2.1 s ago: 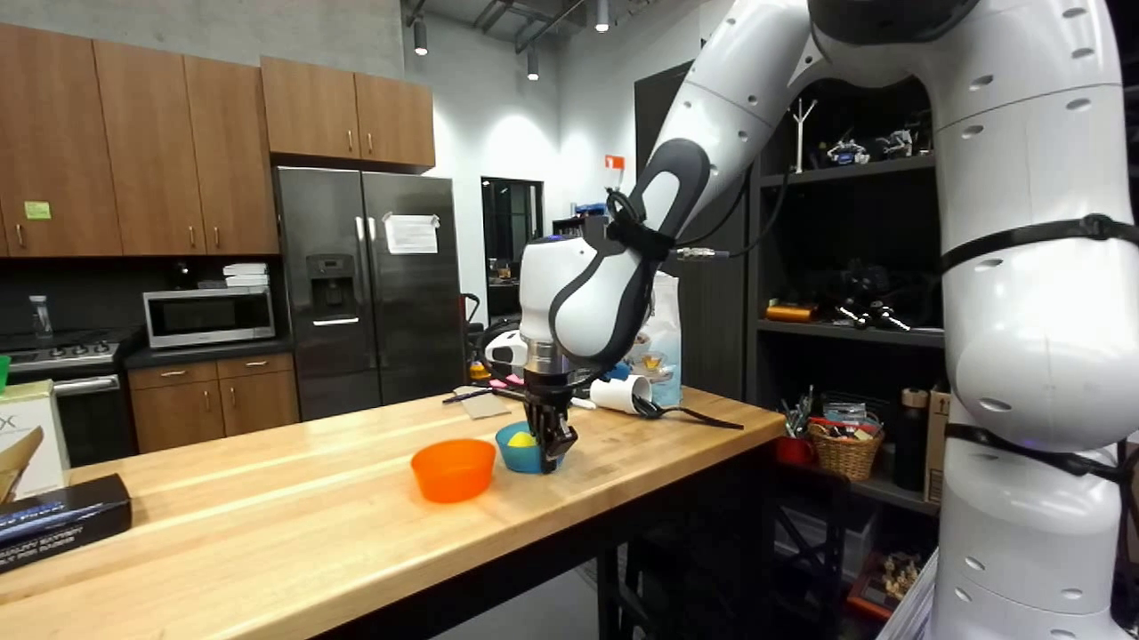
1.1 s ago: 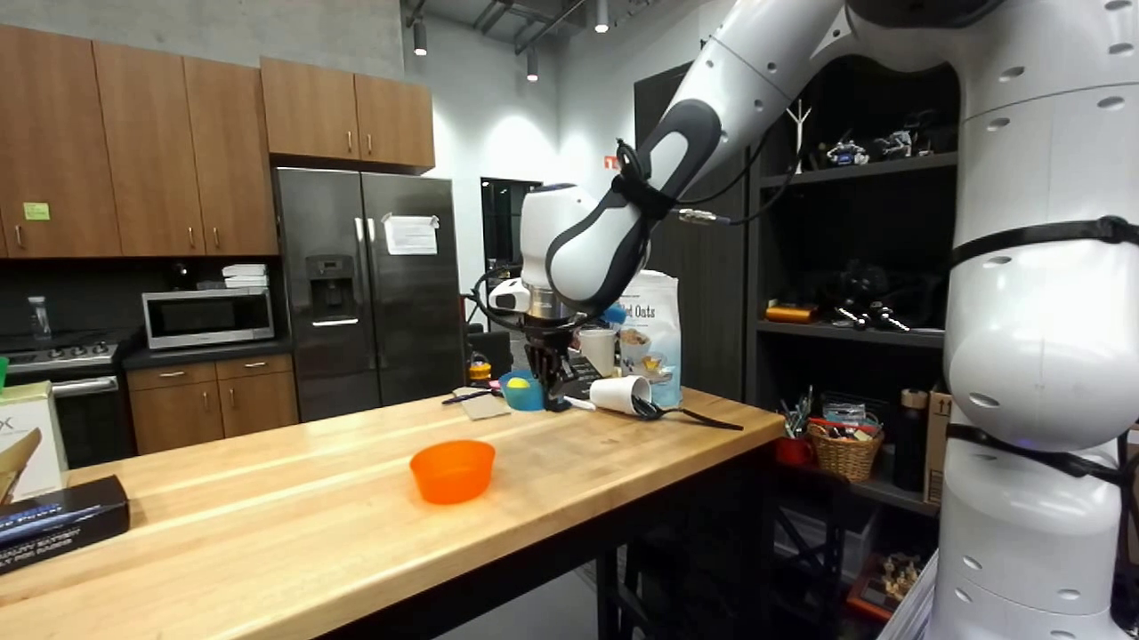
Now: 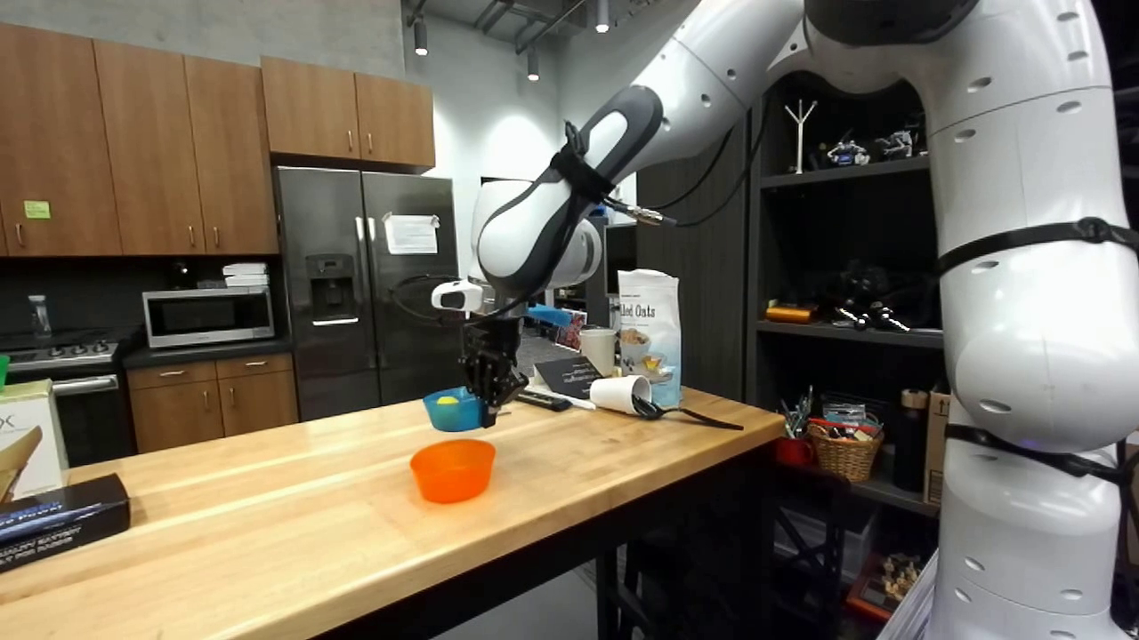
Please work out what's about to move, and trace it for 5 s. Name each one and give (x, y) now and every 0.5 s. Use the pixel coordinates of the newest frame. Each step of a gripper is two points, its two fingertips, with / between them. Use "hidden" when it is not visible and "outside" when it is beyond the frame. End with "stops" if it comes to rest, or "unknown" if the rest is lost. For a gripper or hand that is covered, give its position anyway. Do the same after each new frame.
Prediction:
blue bowl: (456, 409) (452, 422) (448, 436) (446, 449) (454, 459) stops
yellow lemon: (447, 407) (443, 419) (439, 431) (438, 444) (444, 454) (447, 457) hidden hidden hidden hidden hidden
gripper: (485, 425)/(487, 426) (474, 436)/(477, 437) (479, 447)/(481, 448) (479, 460)/(481, 461) (491, 470)/(493, 471) (490, 471)/(493, 472) (485, 469)/(496, 472) (462, 450)/(498, 464) (452, 435)/(498, 456) (472, 401)/(516, 421) (489, 342)/(529, 365)

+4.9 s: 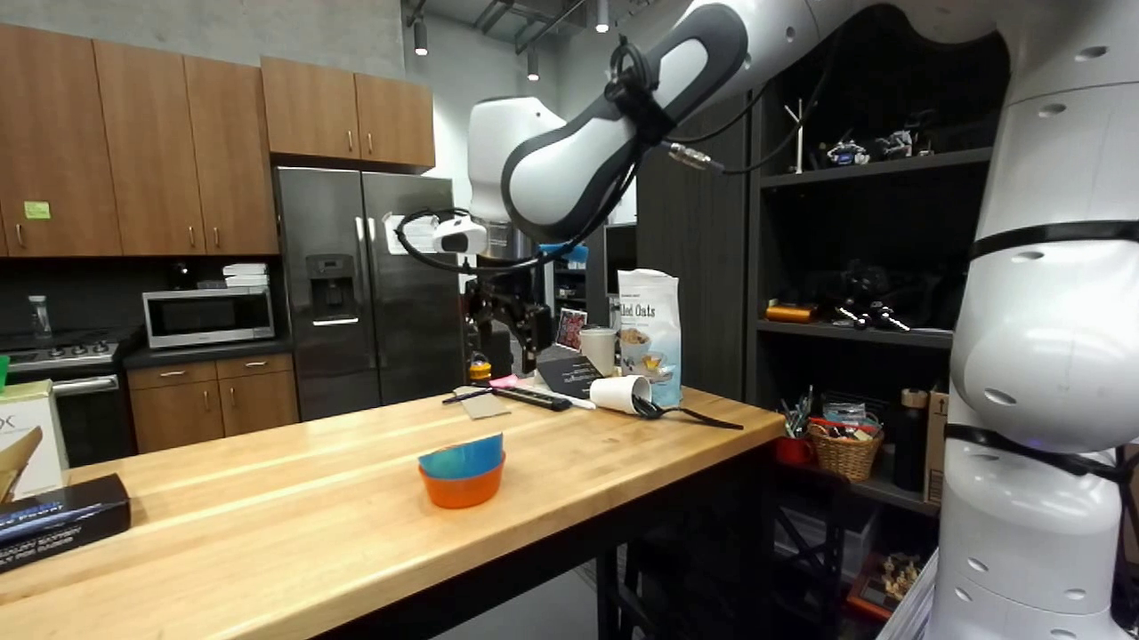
gripper: (486, 349)/(527, 371) (521, 329)/(552, 351) (553, 340)/(563, 348) (562, 363)/(562, 363) (555, 401)/(555, 401) (549, 418)/(549, 418) (521, 420)/(521, 420) (515, 414)/(515, 414) (506, 424)/(506, 424) (493, 448)/(493, 448) (482, 443)/(482, 443)

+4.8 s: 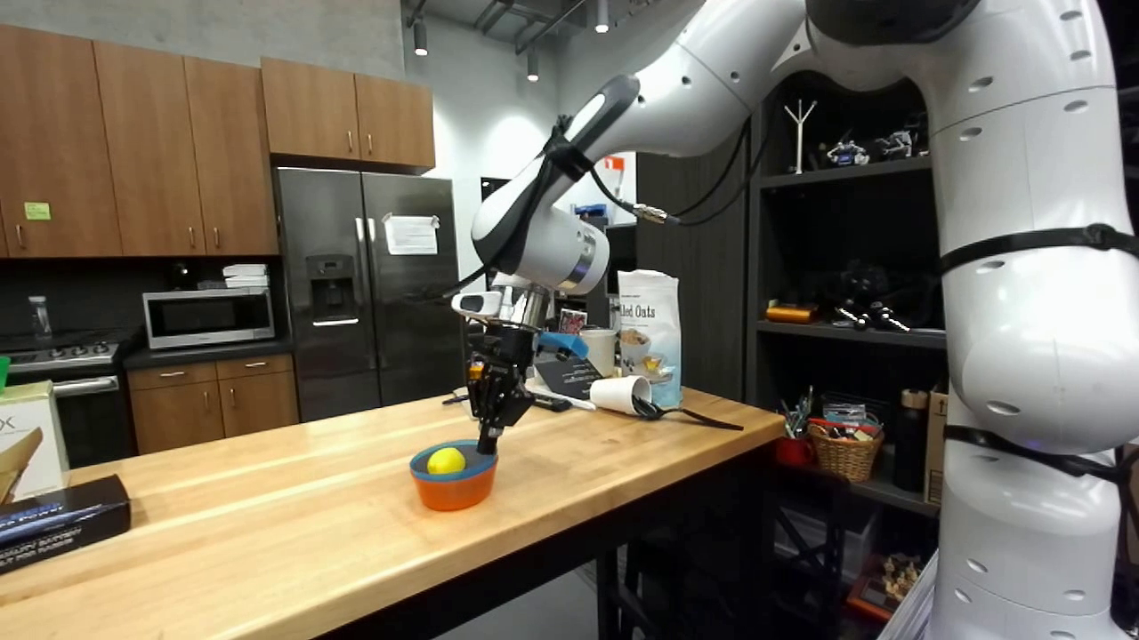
gripper: (485, 454)/(485, 454) (483, 423)/(484, 424) (493, 408)/(493, 409) (516, 381)/(524, 386) (545, 361)/(569, 377) (535, 362)/(568, 383) (520, 330)/(559, 352) (535, 310)/(579, 334) (556, 332)/(601, 356) (565, 340)/(606, 365) (566, 340)/(607, 365)

